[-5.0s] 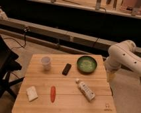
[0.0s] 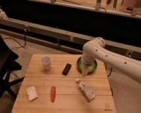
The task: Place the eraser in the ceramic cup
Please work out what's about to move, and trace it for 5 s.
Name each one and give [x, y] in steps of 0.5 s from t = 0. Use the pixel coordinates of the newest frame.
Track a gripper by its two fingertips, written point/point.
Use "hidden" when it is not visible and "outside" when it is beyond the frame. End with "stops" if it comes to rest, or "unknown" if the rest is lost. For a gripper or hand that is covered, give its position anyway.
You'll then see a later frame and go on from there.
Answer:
robot's right gripper: [83, 76]/[82, 62] [80, 75]/[79, 61] [80, 75]/[76, 61] [77, 74]/[69, 61] [75, 74]/[69, 62] [73, 75]/[68, 62] [72, 75]/[66, 63] [71, 76]/[65, 64] [70, 76]/[65, 64] [70, 77]/[64, 65] [69, 77]/[63, 65]

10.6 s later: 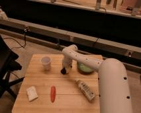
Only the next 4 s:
black rectangular eraser: [67, 69] [65, 66] [64, 64] [62, 61] [61, 59] [59, 56] [58, 54] [57, 51] [55, 49]
robot's right gripper: [64, 71]/[64, 70] [64, 71]/[64, 70] [65, 68]/[65, 68] [65, 61]/[65, 59] [62, 60]/[61, 59] [60, 56]/[59, 55] [57, 55]/[56, 54] [55, 53]/[54, 52] [53, 53]/[53, 52]

